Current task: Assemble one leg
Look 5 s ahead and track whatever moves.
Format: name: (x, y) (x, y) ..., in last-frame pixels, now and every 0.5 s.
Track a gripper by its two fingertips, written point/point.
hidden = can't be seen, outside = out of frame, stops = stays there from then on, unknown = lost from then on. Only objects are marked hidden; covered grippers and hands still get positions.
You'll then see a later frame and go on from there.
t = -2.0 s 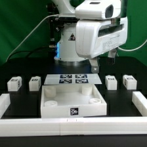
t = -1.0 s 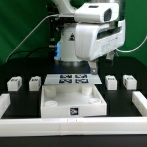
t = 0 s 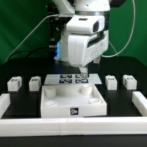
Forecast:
white square tabletop: (72, 100) (72, 100) (72, 100) (72, 100) (72, 100) (73, 99) (69, 98) stops
gripper: (86, 77)/(94, 70) (84, 75)/(87, 68) (81, 76)/(84, 68) (77, 81)/(76, 73) (75, 88)/(72, 79) (74, 87)/(73, 82) (74, 85)/(74, 84) (74, 85)/(74, 84) (74, 88)/(73, 82) (74, 90)/(73, 81) (73, 92)/(72, 83)

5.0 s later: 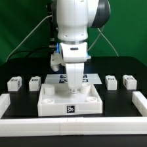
white square tabletop: (69, 98) (68, 97) (68, 97) (80, 99) (92, 102) (105, 104) (109, 107) stops
gripper: (73, 92)/(72, 83) (73, 88)/(73, 86) (73, 88)/(73, 86) (73, 88)/(73, 86) (92, 90)/(91, 88) (106, 94)/(105, 93) (108, 96)/(108, 95) (109, 98)/(108, 93) (110, 101)/(106, 90) (106, 88)/(104, 79) (101, 78)/(102, 70)

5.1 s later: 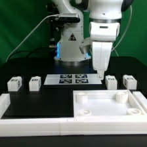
gripper: (101, 78)/(103, 70) (96, 77)/(109, 71) (102, 74)/(122, 72) (121, 74)/(141, 73) (122, 74)/(142, 73) (120, 74)/(139, 73) (120, 76)/(139, 75) (123, 76)/(141, 76) (123, 78)/(141, 77) (122, 83)/(140, 81) (123, 83)/(140, 82)

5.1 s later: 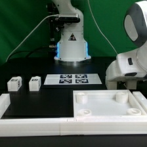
white table leg with tags: (130, 82) (132, 82) (127, 72) (125, 66) (125, 66) (126, 66) (124, 67) (121, 69) (119, 72) (127, 75) (134, 78)
gripper: (124, 83)/(139, 82) (127, 83)/(135, 82) (123, 72)/(131, 72) (119, 66)/(128, 66) (123, 68)/(132, 68) (121, 64)/(130, 63) (118, 64)/(127, 62) (116, 67)/(126, 66) (113, 69)/(123, 68) (119, 72)/(129, 70) (127, 76)/(138, 74)

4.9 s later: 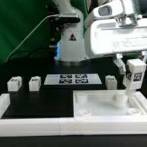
white table leg with tags: (134, 77) (133, 80) (134, 84) (136, 87) (137, 91) (136, 92) (136, 93) (137, 94) (136, 96) stops
gripper: (128, 74)/(139, 73) (127, 76)/(138, 75) (126, 77)/(137, 76) (128, 82)/(140, 81) (131, 86)/(143, 84) (131, 86)/(142, 85) (130, 88)/(141, 86) (131, 91)/(142, 90) (131, 92)/(142, 91) (129, 92)/(142, 91) (123, 93)/(146, 90)

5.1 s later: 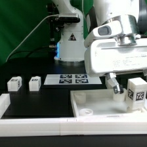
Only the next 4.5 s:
gripper: (122, 92)/(146, 89) (123, 84)/outside (125, 85)/outside (125, 84)/outside (122, 88)/(146, 81) (124, 92)/outside (131, 90)/(141, 87) (131, 90)/(143, 87) (129, 89)/(143, 89) (129, 88)/(141, 91)

